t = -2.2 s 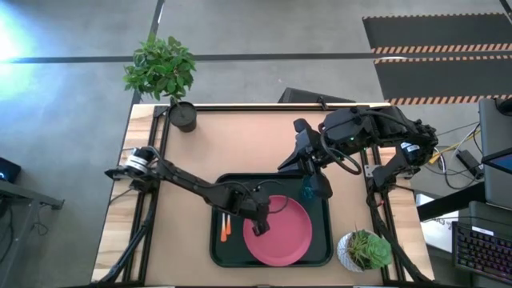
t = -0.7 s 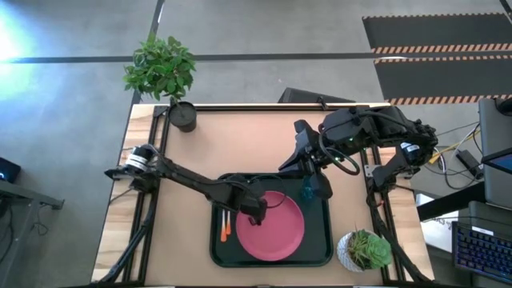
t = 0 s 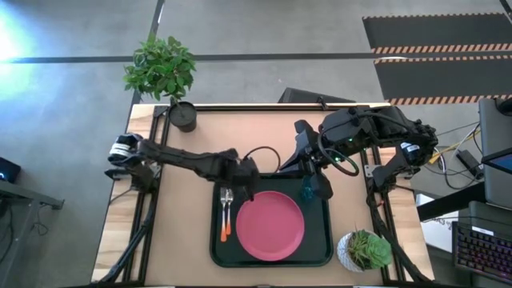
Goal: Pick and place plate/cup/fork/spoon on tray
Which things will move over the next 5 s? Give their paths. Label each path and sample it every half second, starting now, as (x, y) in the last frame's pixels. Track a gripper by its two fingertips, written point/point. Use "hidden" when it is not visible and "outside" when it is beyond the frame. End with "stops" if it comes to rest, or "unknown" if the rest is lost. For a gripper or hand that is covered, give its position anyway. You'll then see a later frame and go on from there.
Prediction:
pink plate: (270, 226) (270, 226) (270, 226) (270, 226) (270, 226) (268, 219) (263, 209) (261, 205) stops
dark green tray: (271, 220) (271, 220) (271, 220) (271, 220) (271, 220) (269, 214) (264, 205) (262, 201) stops
teal translucent cup: (312, 185) (312, 185) (312, 185) (312, 185) (312, 185) (312, 182) (309, 178) stops
orange-handled fork: (223, 214) (223, 214) (223, 214) (223, 214) (223, 214) (223, 205) (220, 192) (219, 186) stops
orange-handled spoon: (229, 210) (229, 210) (229, 210) (229, 210) (229, 210) (229, 202) (225, 190) (224, 184) stops
robot's left gripper: (246, 175)/(246, 175) (240, 179)/(240, 179) (242, 180)/(242, 180) (239, 182)/(239, 182) (235, 183)/(235, 183) (237, 175)/(237, 175) (235, 163)/(235, 163) (238, 154)/(238, 154) (241, 138)/(241, 138) (211, 140)/(211, 140) (200, 143)/(200, 143)
robot's right gripper: (291, 165)/(290, 164) (291, 166)/(290, 164) (291, 166)/(290, 164) (290, 166)/(290, 165) (290, 166)/(290, 164) (290, 166)/(290, 164) (291, 167)/(291, 166) (292, 168)/(292, 167) (292, 167)/(292, 166) (283, 149)/(283, 148) (272, 171)/(271, 169)

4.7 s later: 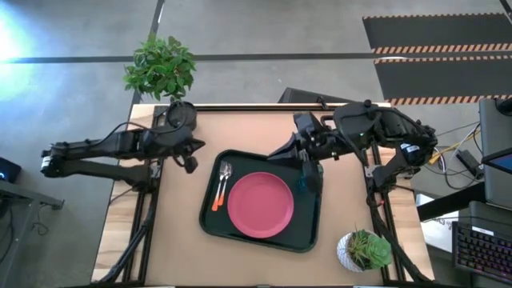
robot's right gripper: (283, 149)/(282, 148) (256, 210)/(255, 209) (247, 247)/(246, 246) (247, 277)/(246, 276) (283, 243)/(283, 242) (278, 253)/(277, 252) (282, 276)/(281, 276) (285, 273)/(284, 272) (286, 271)/(286, 270) (288, 270)/(287, 270) (295, 272)/(294, 271)

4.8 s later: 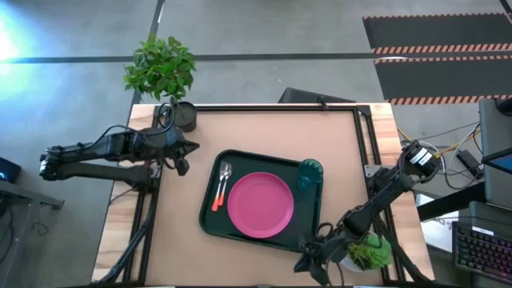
pink plate: (261, 205) (261, 205) (261, 205) (258, 205) (259, 203) (260, 202) (260, 202) (260, 201) (260, 199) (259, 193) (258, 186)
dark green tray: (262, 201) (262, 201) (262, 201) (260, 202) (260, 199) (261, 198) (261, 198) (260, 197) (260, 195) (259, 189) (258, 183)
teal translucent cup: (309, 174) (309, 174) (309, 174) (308, 177) (308, 174) (308, 172) (308, 171) (307, 169) (306, 167) (303, 159) (299, 150)
robot's right gripper: (294, 274)/(294, 273) (297, 267)/(297, 266) (299, 260)/(299, 259) (290, 270)/(290, 269) (296, 267)/(296, 267) (297, 254)/(297, 253) (285, 285)/(285, 285) (283, 286)/(283, 286) (282, 282)/(282, 281) (280, 268)/(280, 267) (280, 257)/(280, 256)

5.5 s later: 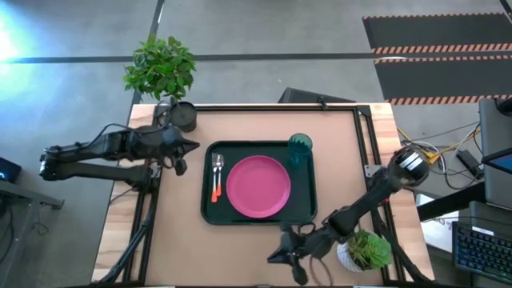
robot's left gripper: (199, 144)/(199, 144) (175, 139)/(175, 139) (149, 161)/(149, 161) (167, 170)/(167, 170) (167, 170)/(167, 170) (165, 177)/(165, 177) (176, 185)/(176, 185) (196, 179)/(196, 179) (205, 170)/(205, 170) stops
robot's right gripper: (269, 262)/(268, 261) (297, 219)/(297, 217) (337, 176)/(337, 175) (348, 161)/(347, 160) (327, 167)/(327, 166) (326, 170)/(326, 169) (321, 170)/(321, 169) (324, 178)/(323, 177) (320, 168)/(319, 167) (322, 157)/(321, 156) (332, 160)/(332, 159)

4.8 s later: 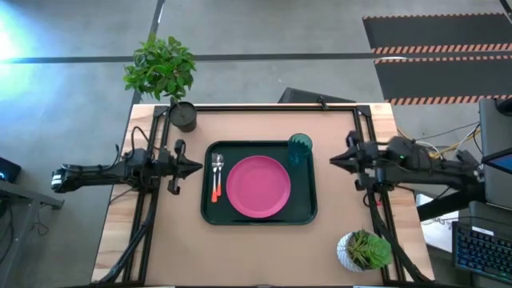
robot's right gripper: (332, 159)/(331, 158) (326, 163)/(326, 163) (322, 163)/(322, 162) (320, 173)/(320, 172) (324, 173)/(324, 172) (324, 166)/(324, 166) stops

